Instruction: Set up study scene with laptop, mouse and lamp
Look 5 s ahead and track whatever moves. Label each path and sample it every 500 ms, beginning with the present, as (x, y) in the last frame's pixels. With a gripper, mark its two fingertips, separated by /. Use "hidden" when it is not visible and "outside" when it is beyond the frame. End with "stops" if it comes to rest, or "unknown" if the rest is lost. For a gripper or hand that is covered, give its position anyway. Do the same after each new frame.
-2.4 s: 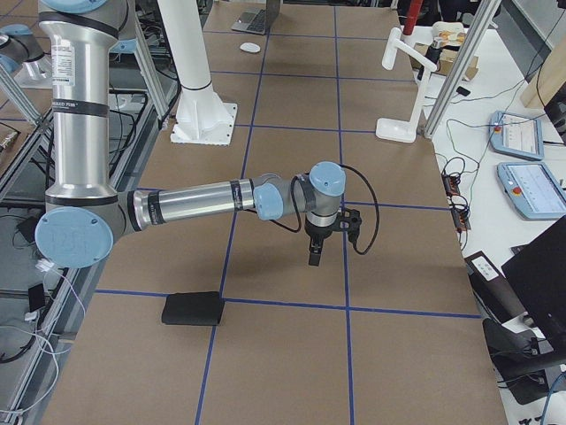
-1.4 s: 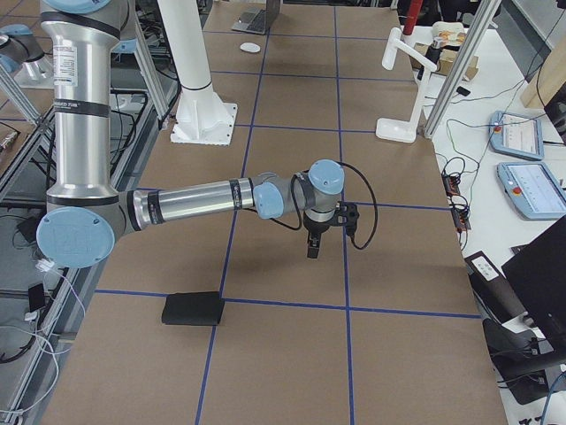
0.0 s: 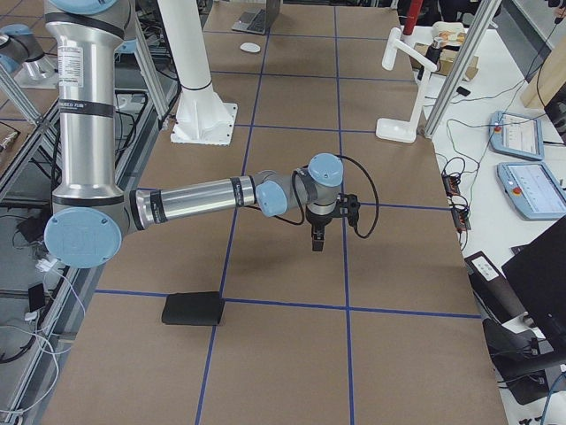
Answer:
grey laptop: (259, 18) (259, 18) (259, 18) (259, 18) (262, 17) (265, 16) (278, 16) (307, 18) (335, 21) (333, 45) (325, 73)
robot's left gripper: outside outside outside outside outside outside outside outside outside (348, 5)/(349, 5) (329, 34)/(331, 34)

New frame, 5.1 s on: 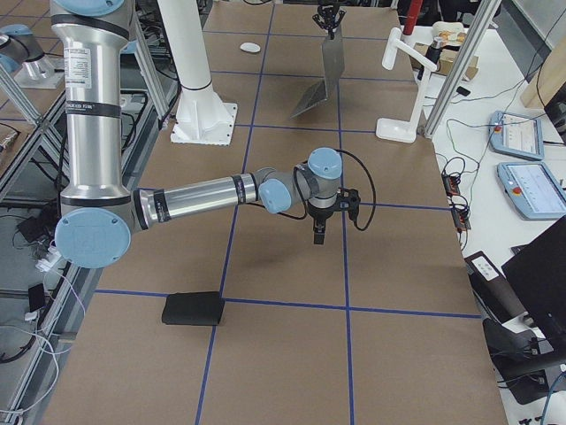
grey laptop: (325, 76) (325, 105) (332, 116) (338, 119) (342, 120) (346, 120) (353, 120) stops
robot's left gripper: (328, 37)/(329, 37) (335, 62)/(337, 62) (350, 78)/(352, 78) (357, 80)/(359, 79) (361, 80)/(362, 80) (362, 81)/(363, 80) (357, 80)/(368, 78) (343, 68)/(365, 63) (323, 50)/(342, 49) (316, 43)/(331, 46) (320, 44)/(335, 47)
robot's right gripper: (319, 218)/(318, 242) (319, 219)/(318, 244) (319, 220)/(318, 244) (319, 221)/(318, 245) (319, 222)/(317, 246) (319, 223)/(317, 247) (319, 223)/(317, 247) (320, 221)/(318, 245) (319, 220)/(318, 244) (292, 238)/(297, 264) (254, 257)/(264, 284)

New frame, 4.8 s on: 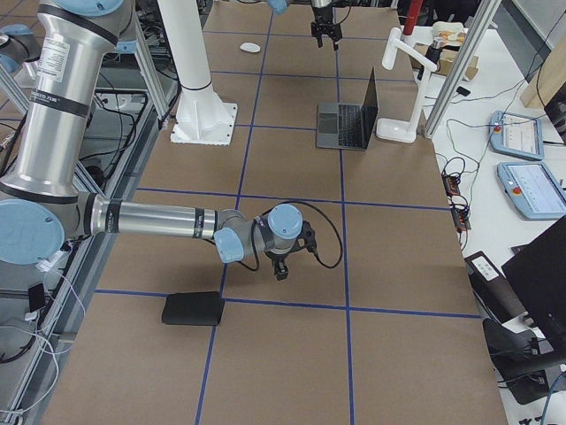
robot's left gripper: (318, 44)/(332, 47) (321, 44)/(336, 46) (323, 43)/(337, 44) (323, 42)/(337, 44) (323, 42)/(338, 43) (324, 42)/(338, 43) (325, 41)/(339, 42) stops
robot's right gripper: (269, 247)/(277, 273) (243, 266)/(253, 292) (231, 269)/(241, 294) (244, 269)/(253, 295) (245, 276)/(255, 303) (229, 281)/(243, 307) (220, 279)/(232, 305) (220, 281)/(234, 305) (215, 284)/(229, 306) (208, 288)/(221, 310) (200, 290)/(213, 312)

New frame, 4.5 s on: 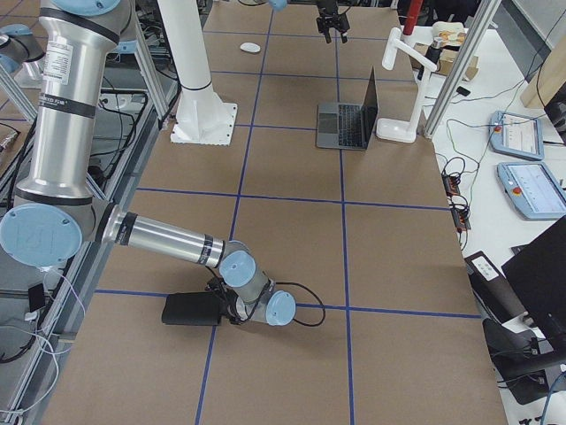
black mouse pad: (193, 308) (192, 308) (192, 308) (193, 307) (193, 304) (219, 278) (244, 253) (270, 227) (291, 207) (310, 190) (323, 181)
robot's right gripper: (208, 288)/(221, 310) (200, 290)/(213, 312) (202, 284)/(214, 306) (204, 281)/(215, 301) (207, 290)/(207, 291) (210, 278)/(210, 279) (236, 249)/(237, 249) (281, 212)/(281, 212) (308, 187)/(309, 187) (319, 175)/(319, 175) (331, 161)/(331, 161)

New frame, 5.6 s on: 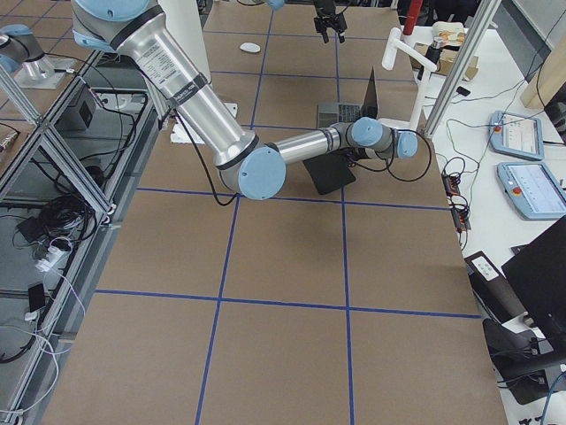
robot's left gripper: (324, 39)/(339, 39) (324, 39)/(339, 39) (324, 38)/(338, 38) (324, 38)/(338, 39) (324, 39)/(338, 40) (322, 39)/(334, 42) (307, 32)/(311, 39) (291, 20)/(289, 30) (281, 31)/(277, 40) (267, 37)/(262, 46) (263, 36)/(257, 45)
robot's right gripper: (335, 150)/(335, 150) (338, 139)/(338, 147) (350, 123)/(349, 145) (361, 132)/(359, 156) (356, 162)/(354, 185) (350, 197)/(351, 223) (343, 227)/(349, 254) (338, 236)/(345, 262) stops

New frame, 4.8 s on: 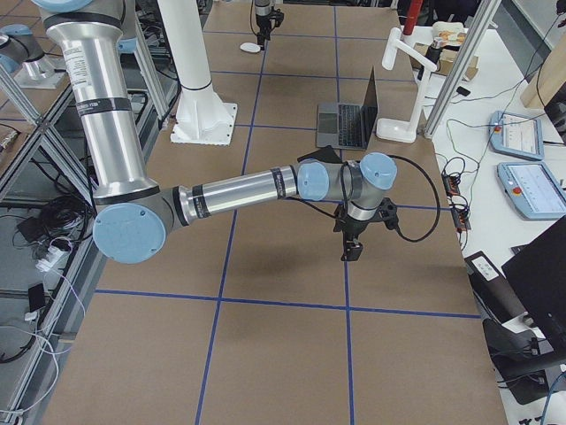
white computer mouse: (250, 48) (250, 48) (250, 48) (250, 48) (250, 48) (250, 48) (249, 48) (249, 48) (253, 55) (259, 66) (264, 75)
robot's left gripper: (264, 37)/(258, 46) (262, 37)/(256, 46) (255, 39)/(249, 48) (252, 36)/(246, 45) (251, 41)/(244, 49) (251, 41)/(244, 50) (250, 42)/(244, 49) (249, 42)/(245, 47) (248, 48)/(244, 52) (254, 58)/(250, 62) (266, 73)/(263, 77)

